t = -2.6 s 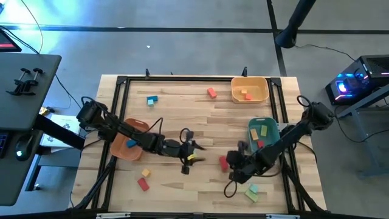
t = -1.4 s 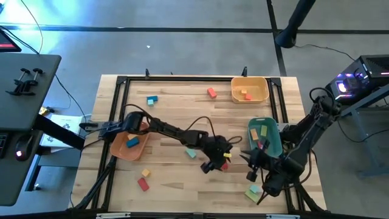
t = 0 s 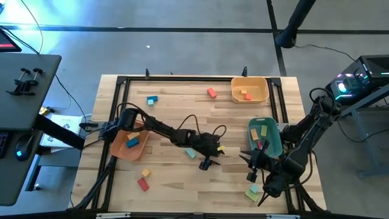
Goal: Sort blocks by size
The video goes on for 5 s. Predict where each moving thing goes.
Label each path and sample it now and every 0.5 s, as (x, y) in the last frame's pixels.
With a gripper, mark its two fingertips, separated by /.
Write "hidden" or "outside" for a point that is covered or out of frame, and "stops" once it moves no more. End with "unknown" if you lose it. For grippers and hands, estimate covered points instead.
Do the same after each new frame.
long red block: hidden hidden (215, 151) (215, 151) (214, 151) (190, 144) hidden hidden hidden hidden hidden
robot's left gripper: (223, 154)/(220, 164) (226, 152)/(223, 163) (218, 145)/(216, 155) (216, 148)/(214, 158) (216, 152)/(216, 156) (192, 141)/(193, 146) (134, 140)/(137, 143) (130, 146)/(132, 149) (132, 143)/(135, 146) (126, 136)/(132, 143) (147, 127)/(153, 134)
robot's right gripper: (240, 155)/(241, 152) (239, 155)/(241, 152) (239, 154)/(240, 151) (239, 155)/(240, 152) (238, 153)/(239, 150) (235, 148)/(236, 145) (234, 144)/(235, 141) stops

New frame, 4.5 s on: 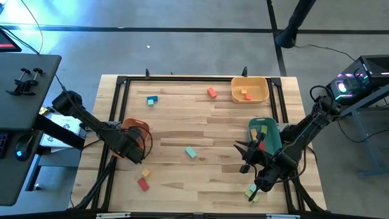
robot's left gripper: (126, 136)/(132, 143) (147, 127)/(153, 134) (178, 132)/(182, 142) (202, 143)/(204, 152) (206, 120)/(208, 128) (204, 110)/(207, 117) (188, 110)/(192, 115) (158, 101)/(164, 104) (148, 101)/(157, 104) (144, 102)/(154, 104) (148, 103)/(154, 104)
robot's right gripper: (234, 144)/(236, 141) (233, 142)/(235, 139) (223, 142)/(224, 139) (212, 148)/(212, 145) (209, 134)/(210, 127) (214, 106)/(218, 99) (210, 118)/(213, 111) (214, 128)/(215, 120) (214, 132)/(215, 124) stops

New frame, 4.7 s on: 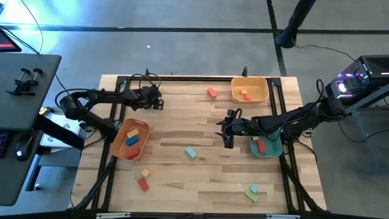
small teal cube: hidden hidden (194, 113) (200, 118) (203, 121) (204, 121) (205, 120) (223, 112) (236, 97) hidden (236, 91)
robot's left gripper: (146, 102)/(155, 103) (150, 104)/(153, 105) (187, 108)/(188, 111) (202, 118)/(202, 121) (208, 121)/(208, 124) stops
robot's right gripper: (215, 133)/(216, 125) (216, 133)/(217, 125) (210, 132)/(211, 123) (204, 130)/(205, 122) (204, 129)/(204, 121) (203, 126)/(203, 121) (204, 125)/(205, 119) (215, 127)/(215, 122) (237, 98)/(240, 94) (237, 87)/(241, 84) (238, 86)/(243, 82)

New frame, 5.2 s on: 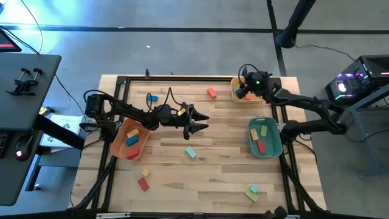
robot's left gripper: (209, 118)/(209, 126) (209, 119)/(209, 126) (209, 118)/(209, 125) (209, 118)/(210, 125) (207, 121)/(208, 129) (202, 105)/(205, 112) (198, 88)/(201, 95) (200, 89)/(202, 97) (199, 126)/(197, 136) (190, 153)/(186, 161) (194, 151)/(191, 157)
robot's right gripper: (239, 82)/(244, 78) (223, 109)/(226, 103) (218, 119)/(221, 113) (218, 120)/(221, 113) (215, 125)/(217, 118) (215, 119)/(218, 113) (215, 109)/(219, 101) (212, 111)/(216, 102) (210, 130)/(212, 120) (218, 144)/(220, 132) (220, 143)/(223, 131)

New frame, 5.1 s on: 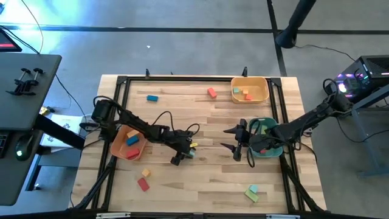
long teal block: (190, 152) (198, 143) (206, 134) (208, 135) (209, 139) (210, 144) (227, 139) (250, 136) hidden hidden hidden
robot's left gripper: (194, 150)/(191, 157) (204, 144)/(204, 145) (211, 129)/(211, 130) (217, 144)/(217, 146) (218, 144)/(218, 146) (218, 143)/(217, 148) (212, 133)/(212, 144) (208, 131)/(209, 141) (209, 132)/(209, 142) (208, 135)/(209, 145) (211, 136)/(212, 146)
robot's right gripper: (221, 143)/(223, 132) (219, 147)/(222, 136) (213, 149)/(216, 137) (208, 150)/(209, 138) (206, 148)/(207, 139) (206, 147)/(206, 145) (219, 142)/(220, 140) (251, 142)/(252, 141) (257, 141)/(259, 141) (256, 141)/(261, 138) (232, 130)/(235, 125)

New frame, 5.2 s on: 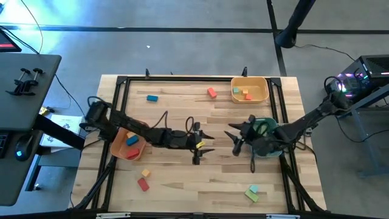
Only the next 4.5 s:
coral red block: (211, 92) (211, 92) (211, 92) (211, 92) (211, 92) (211, 92) (210, 92) (207, 109) (206, 120) (206, 123)
robot's left gripper: (215, 138)/(215, 148) (209, 109)/(211, 117) (204, 99)/(207, 106) (191, 92)/(195, 99) (184, 109)/(189, 116) (177, 114)/(182, 121) (184, 121)/(188, 128) (184, 125)/(188, 132) (183, 125)/(188, 132) (185, 116)/(189, 123)
robot's right gripper: (225, 131)/(228, 124) (219, 110)/(224, 103) (211, 98)/(216, 91) (208, 94)/(214, 88) (214, 114)/(218, 108) (207, 102)/(211, 96) (209, 93)/(214, 89) (206, 110)/(209, 104) (207, 127)/(208, 120) (207, 125)/(207, 118)

